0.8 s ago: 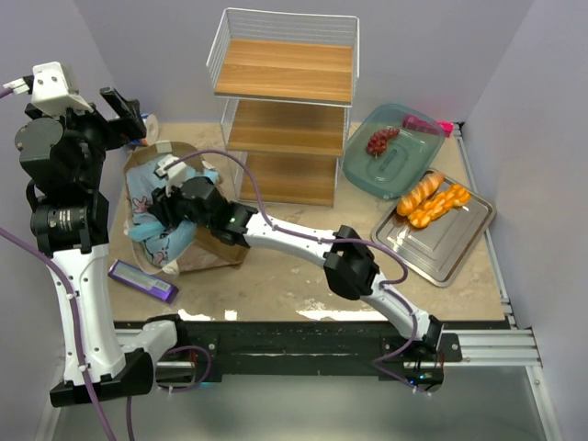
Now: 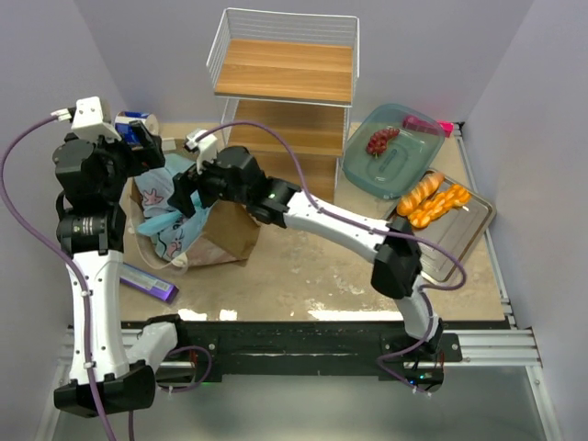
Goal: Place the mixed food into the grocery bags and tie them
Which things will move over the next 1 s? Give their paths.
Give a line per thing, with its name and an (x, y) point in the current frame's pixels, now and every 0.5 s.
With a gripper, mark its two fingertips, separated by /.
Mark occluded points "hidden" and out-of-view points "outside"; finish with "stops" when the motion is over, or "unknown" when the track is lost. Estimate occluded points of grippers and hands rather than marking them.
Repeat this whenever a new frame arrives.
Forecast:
robot's left gripper: (118, 144)/(157, 137) (165, 161)/(200, 164) (162, 165)/(199, 168)
robot's right gripper: (170, 199)/(192, 178) (286, 168)/(313, 159) (379, 172)/(413, 174)

